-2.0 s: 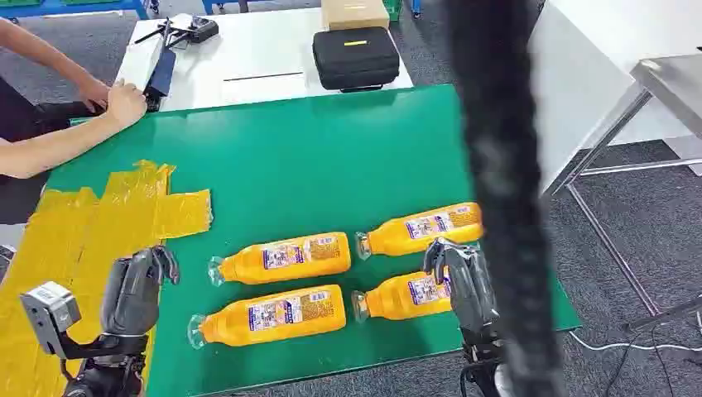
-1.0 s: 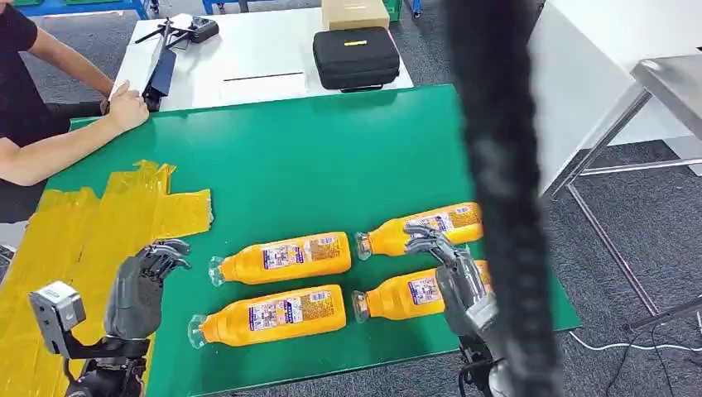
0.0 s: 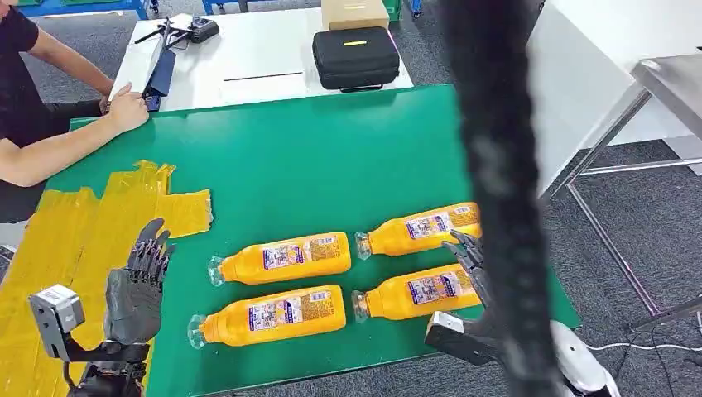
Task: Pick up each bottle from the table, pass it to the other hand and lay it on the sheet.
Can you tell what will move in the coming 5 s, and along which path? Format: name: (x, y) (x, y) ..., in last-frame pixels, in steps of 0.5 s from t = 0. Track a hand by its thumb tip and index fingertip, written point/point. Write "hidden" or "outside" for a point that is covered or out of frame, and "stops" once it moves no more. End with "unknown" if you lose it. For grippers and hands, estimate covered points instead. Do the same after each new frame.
orange detergent bottle: (426, 293) (426, 293) (426, 293) (428, 288) (421, 276) (411, 263) (453, 184) (298, 159) (231, 179) (208, 181) (185, 184)
left robot hand: (116, 271)/(161, 219) (117, 268)/(162, 216) (123, 258)/(169, 207) (133, 250)/(178, 203) (129, 245)/(175, 200) (122, 250)/(157, 204) (152, 251)/(143, 202) (192, 217)/(168, 161) (190, 203)/(157, 161) (205, 205)/(178, 161) (220, 208)/(199, 160)
right robot hand: (444, 315)/(444, 243) (448, 309)/(445, 243) (448, 311)/(443, 258) (448, 309)/(450, 259) (440, 298)/(442, 257) (424, 306)/(433, 252) (432, 236)/(480, 192) (322, 213)/(332, 156) (275, 228)/(279, 168) (260, 232)/(258, 173) (244, 235)/(238, 179)

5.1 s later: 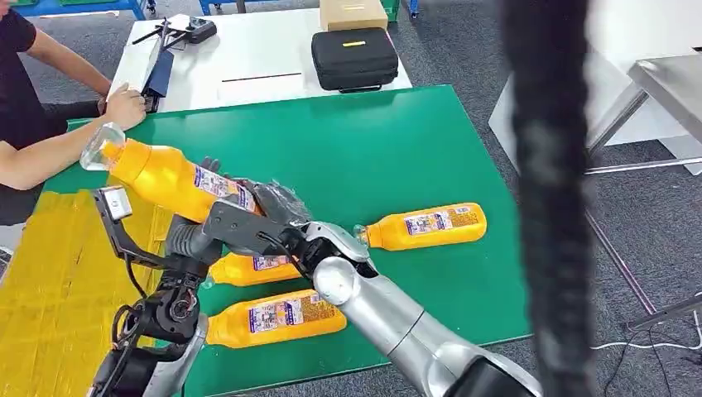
orange detergent bottle: (180, 184) (146, 187) (112, 190) (96, 213) (106, 265) (113, 274) (122, 271) stops
orange detergent bottle: (271, 317) (271, 317) (271, 317) (271, 317) (271, 317) (271, 317) (271, 317) (271, 317) (266, 315) (280, 284) (306, 235)
left robot hand: (223, 208)/(203, 160) (196, 200)/(167, 159) (169, 191)/(131, 158) (145, 211)/(110, 180) (127, 275)/(113, 236) (134, 281)/(114, 248) (127, 259)/(106, 227) (91, 226)/(71, 203) (94, 216)/(81, 187) (83, 217)/(78, 191) (63, 225)/(68, 207)
right robot hand: (241, 236)/(234, 180) (249, 232)/(249, 178) (257, 229)/(265, 176) (268, 244)/(276, 183) (285, 286)/(281, 203) (294, 330)/(264, 269) (291, 333)/(294, 277) (287, 333)/(287, 284) (286, 333)/(285, 285) (302, 319)/(305, 265) (329, 296)/(339, 231)

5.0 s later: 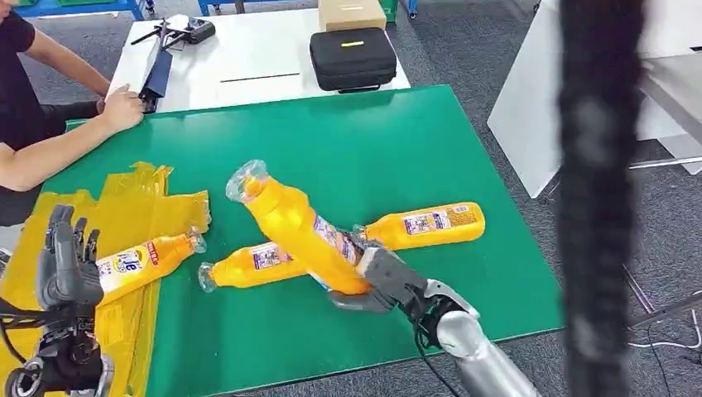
orange detergent bottle: (122, 272) (122, 272) (122, 272) (127, 181) (125, 110) (124, 95) stops
orange detergent bottle: (306, 235) (337, 172) (251, 179) (230, 194) (202, 202) (195, 203) (177, 210) (154, 218) (131, 226) (141, 225) (160, 220)
left robot hand: (63, 225)/(68, 207) (113, 228)/(105, 198) (200, 194)/(184, 156) (207, 194)/(182, 160) (210, 189)/(189, 164) (210, 185)/(195, 168) (195, 196)/(182, 175) (176, 211)/(163, 182) (157, 225)/(145, 189) (158, 219)/(145, 185) (163, 208)/(149, 178)
right robot hand: (329, 296)/(339, 231) (348, 238)/(370, 178) (285, 228)/(293, 175) (263, 236)/(270, 184) (242, 246)/(245, 191) (236, 247)/(238, 193) (243, 257)/(247, 206) (251, 269)/(257, 221) (259, 282)/(268, 237) (271, 283)/(278, 239) (283, 282)/(288, 237)
human hand on the left: (127, 86)/(140, 98) (127, 86)/(140, 98) (116, 186)/(128, 203) (101, 173)/(118, 207) (111, 121)/(128, 145) (110, 99)/(128, 118) (109, 96)/(127, 113) (108, 95)/(126, 112) stops

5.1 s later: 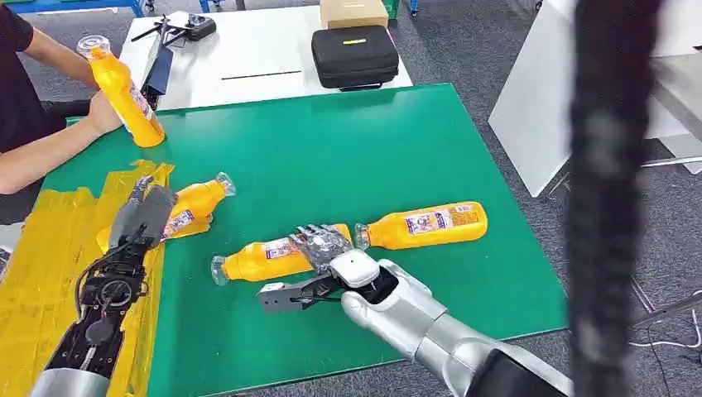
orange detergent bottle: (163, 219) (163, 219) (163, 219) (163, 219) (163, 219) (163, 219) (163, 219) (163, 219) (163, 219) (95, 117) (112, 122)
orange detergent bottle: (284, 254) (294, 264) (296, 264) (302, 242) (309, 156) (287, 159) (259, 167) (236, 159) (245, 157) (231, 163) (223, 170)
left robot hand: (165, 206)/(150, 177) (120, 171)/(118, 143) (100, 167)/(106, 134) (98, 172)/(120, 149) (122, 189)/(129, 173) (202, 175)/(168, 141) (234, 167)/(197, 132) (254, 171)/(227, 148) (279, 170)/(251, 141) (278, 173)/(254, 151) (271, 178)/(255, 159)
right robot hand: (285, 282)/(290, 237) (303, 283)/(309, 236) (302, 283)/(307, 238) (306, 266)/(319, 224) (316, 210)/(341, 160) (302, 211)/(323, 162) (282, 214)/(293, 163) (269, 216)/(275, 155) (274, 211)/(284, 151) (263, 218)/(271, 160) (258, 222)/(262, 164)
human hand on the left: (105, 92)/(123, 107) (108, 95)/(125, 110) (111, 97)/(128, 112) (112, 97)/(129, 112) (111, 97)/(127, 112) (111, 96)/(127, 111) (105, 95)/(121, 109) (83, 105)/(98, 113) (134, 208)/(152, 228) (107, 147)/(135, 156) (107, 130)/(134, 141)

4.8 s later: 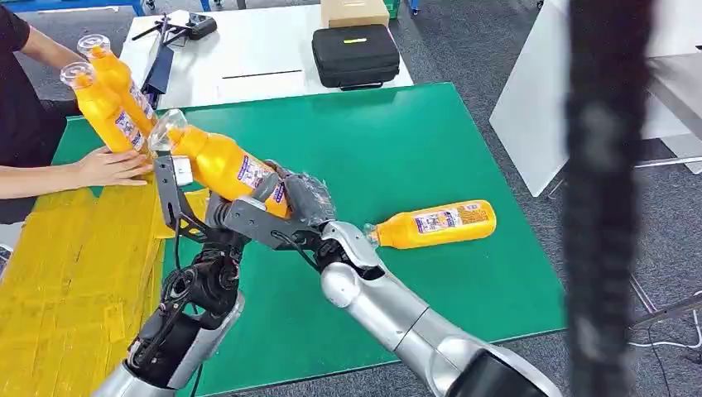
orange detergent bottle: (226, 168) (218, 174) (148, 151) (126, 197) (138, 256) (144, 252) (144, 253) (144, 253) (142, 253) (135, 247) (105, 248)
left robot hand: (275, 175)/(260, 157) (265, 181)/(248, 161) (200, 152)/(152, 124) (129, 215)/(114, 174) (158, 267)/(149, 228) (159, 249)/(152, 212) (122, 214)/(118, 179) (97, 200)/(95, 160) (93, 199)/(93, 153) (103, 193)/(111, 145) (108, 185)/(119, 136)
right robot hand: (261, 222)/(268, 162) (252, 224)/(253, 166) (276, 263)/(292, 207) (354, 236)/(358, 171) (399, 234)/(396, 154) (425, 245)/(420, 182) (464, 239)/(466, 187) (473, 238)/(479, 195) (463, 240)/(468, 200) (448, 240)/(452, 198) (440, 242)/(446, 205)
human hand on the left: (115, 147)/(148, 157) (95, 105)/(113, 118) (88, 121)/(107, 129) (99, 113)/(116, 124) (103, 113)/(120, 124) (103, 111)/(119, 122) (81, 91)/(94, 100) (68, 147)/(81, 159) (77, 206)/(91, 227) (93, 209)/(107, 235) (80, 207)/(97, 234)

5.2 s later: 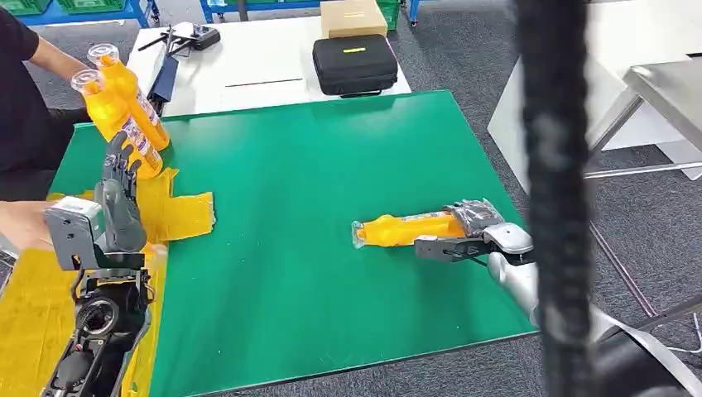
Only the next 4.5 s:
orange detergent bottle: (93, 248) (93, 164) (93, 113) (92, 110) (86, 107) stops
orange detergent bottle: (420, 228) (417, 234) (415, 236) (412, 232) (407, 191) (369, 135) (279, 141) (216, 156) (204, 159) (198, 166)
left robot hand: (110, 182)/(122, 133) (107, 178)/(120, 128) (104, 173)/(119, 124) (101, 174)/(123, 133) (119, 185)/(143, 159) (183, 189)/(178, 156) (250, 181)/(212, 131) (264, 178)/(226, 133) (262, 174)/(225, 132) (253, 179)/(223, 142)
right robot hand: (438, 242)/(444, 207) (434, 248)/(439, 211) (434, 250)/(440, 215) (434, 249)/(442, 219) (423, 226)/(441, 191) (377, 193)/(408, 150) (306, 202)/(328, 157) (267, 215)/(275, 162) (258, 218)/(265, 165) (250, 226)/(257, 175)
human hand on the left: (75, 206)/(93, 234) (88, 165)/(103, 184) (92, 128)/(108, 142) (90, 114)/(108, 126) stops

